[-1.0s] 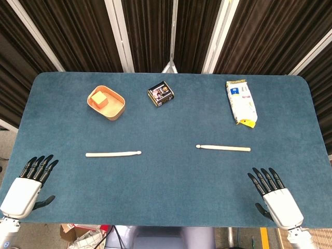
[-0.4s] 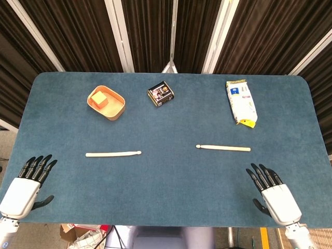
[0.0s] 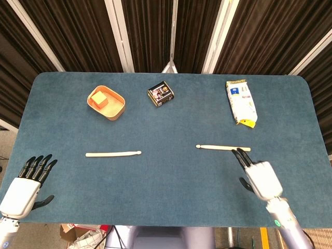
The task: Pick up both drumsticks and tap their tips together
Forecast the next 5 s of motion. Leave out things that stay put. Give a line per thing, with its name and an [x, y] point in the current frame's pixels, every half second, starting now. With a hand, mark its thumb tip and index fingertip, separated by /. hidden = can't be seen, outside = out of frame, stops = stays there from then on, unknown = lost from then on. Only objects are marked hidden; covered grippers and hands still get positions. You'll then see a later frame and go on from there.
wooden drumstick: [223, 148] [223, 148] [223, 148] [223, 148] [223, 148] [223, 148] [222, 147] [216, 141] [215, 137] [215, 135] [219, 135]
left robot hand: [53, 196]/[57, 160] [53, 196]/[56, 160] [53, 196]/[57, 160] [54, 196]/[57, 160] [54, 195]/[57, 159] [54, 195]/[58, 159] [54, 195]/[58, 159] [56, 195]/[58, 159] [65, 173]/[71, 139] [84, 151]/[89, 137] [96, 155]/[101, 143]
right robot hand: [240, 178]/[232, 150] [227, 156]/[222, 136] [230, 152]/[227, 135] [233, 151]/[231, 136] [236, 151]/[234, 137] [236, 150]/[234, 139] [236, 150]/[233, 140] [229, 149]/[229, 139] [227, 144]/[229, 136] [228, 143]/[229, 134] [231, 142]/[232, 134]

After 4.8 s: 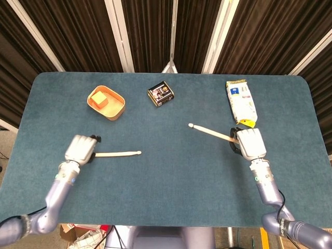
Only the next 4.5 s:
wooden drumstick: [218, 135] [219, 135] [221, 134] [222, 134] [222, 134] [218, 133] [207, 130] [197, 129] [190, 130] [189, 131]
wooden drumstick: [114, 154] [114, 154] [114, 154] [114, 153] [114, 151] [123, 142] [136, 134] [145, 128] [146, 129] [146, 132]
left robot hand: [95, 154]/[100, 141] [98, 157]/[103, 146] [102, 159]/[106, 149] [106, 158]/[109, 149] [107, 159]/[110, 149] [116, 148]/[119, 140] [132, 140]/[135, 131] [142, 135]/[146, 125] [144, 135]/[148, 125] [144, 136]/[148, 127]
right robot hand: [230, 142]/[232, 134] [232, 142]/[233, 134] [233, 142]/[235, 134] [234, 142]/[236, 133] [233, 142]/[235, 133] [229, 141]/[231, 133] [213, 136]/[215, 128] [203, 133]/[204, 125] [201, 134]/[202, 125] [200, 134]/[202, 126]

